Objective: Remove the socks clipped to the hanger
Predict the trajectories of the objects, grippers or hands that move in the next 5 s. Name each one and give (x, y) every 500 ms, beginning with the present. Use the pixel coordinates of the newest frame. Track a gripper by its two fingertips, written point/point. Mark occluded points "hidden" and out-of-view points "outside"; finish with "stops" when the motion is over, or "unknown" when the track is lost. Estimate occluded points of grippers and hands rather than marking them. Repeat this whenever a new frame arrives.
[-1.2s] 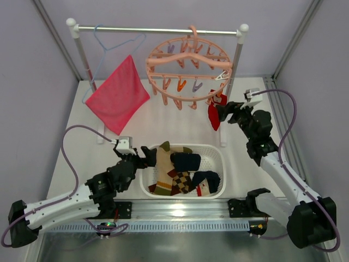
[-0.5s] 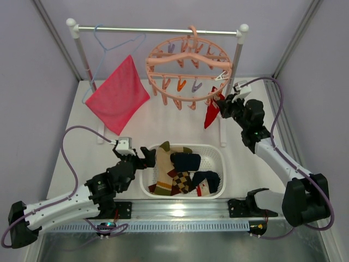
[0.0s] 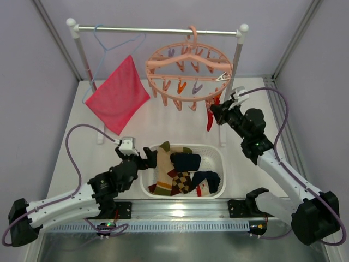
red sock: (212, 111) (184, 121) (174, 124) (174, 124) (174, 123) (176, 122) (174, 125) (175, 128) (175, 129) (175, 131) (171, 143)
robot's left gripper: (137, 150)/(156, 150) (145, 147)/(164, 149) (157, 143)/(175, 149) (162, 135)/(182, 140) (174, 133)/(174, 133) (169, 133)/(169, 133) (169, 139)/(169, 139) (171, 139)/(171, 140) stops
robot's right gripper: (210, 105)/(210, 105) (184, 116)/(184, 116) (172, 114)/(173, 114) (172, 115)/(173, 114) (172, 117)/(174, 115) (186, 128)/(201, 120) (186, 117)/(203, 109) (173, 113)/(190, 105) (172, 110)/(189, 103) (176, 103)/(185, 100) (180, 101)/(182, 100)

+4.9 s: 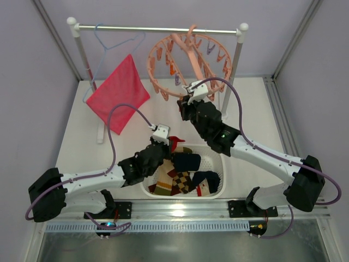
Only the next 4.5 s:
red sock: (172, 143) (167, 141) (167, 151) (168, 167) (158, 173) (150, 170) stops
robot's left gripper: (173, 140)/(173, 140) (167, 139)/(167, 139) (170, 148)/(170, 148) (169, 163)/(169, 163) (151, 168)/(161, 171) (140, 158)/(157, 162) (130, 146)/(150, 147) (129, 129)/(150, 130) (123, 125)/(144, 124) (123, 126)/(144, 125)
robot's right gripper: (180, 100)/(182, 100) (176, 110)/(193, 104) (207, 128)/(224, 127) (221, 129)/(237, 132) (220, 130)/(237, 133) (225, 130)/(243, 134) (227, 131)/(245, 134) (229, 131)/(247, 135) stops

